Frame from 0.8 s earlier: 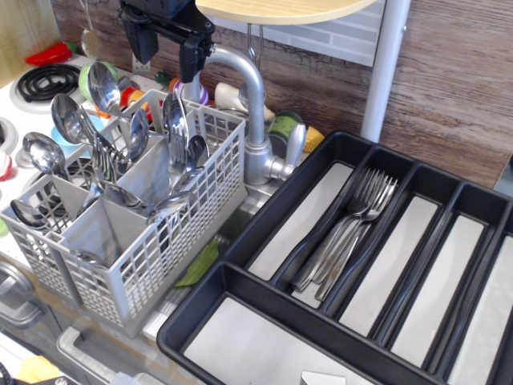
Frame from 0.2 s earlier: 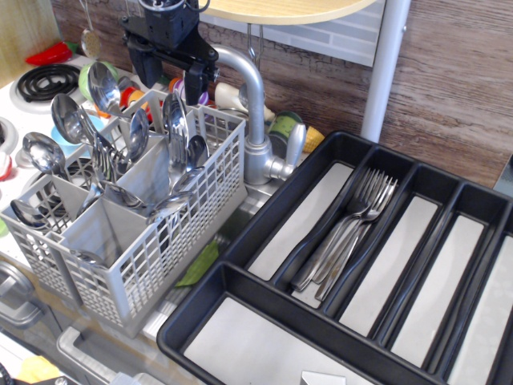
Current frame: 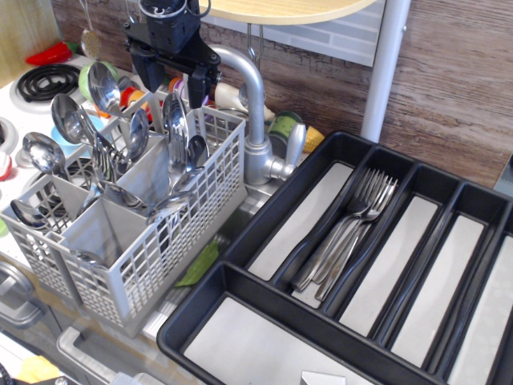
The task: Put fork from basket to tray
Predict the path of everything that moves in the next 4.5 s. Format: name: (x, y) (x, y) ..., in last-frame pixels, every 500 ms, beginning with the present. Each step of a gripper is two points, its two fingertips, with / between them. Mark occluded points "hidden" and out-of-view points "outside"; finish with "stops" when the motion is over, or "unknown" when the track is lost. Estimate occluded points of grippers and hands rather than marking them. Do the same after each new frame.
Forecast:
silver metal fork: (171, 186) (171, 186) (172, 184) (158, 137) (167, 106) (211, 100) (255, 93) (294, 95) (318, 128) (332, 167)
black robot gripper: (152, 92)/(195, 109) (162, 112)/(187, 119) (168, 116)/(183, 120) (169, 63)/(180, 65) (188, 27)/(197, 29) (235, 19)/(244, 21) (282, 10)/(291, 12) (324, 10)/(332, 12) (346, 45)/(354, 47) (356, 86)/(365, 87)

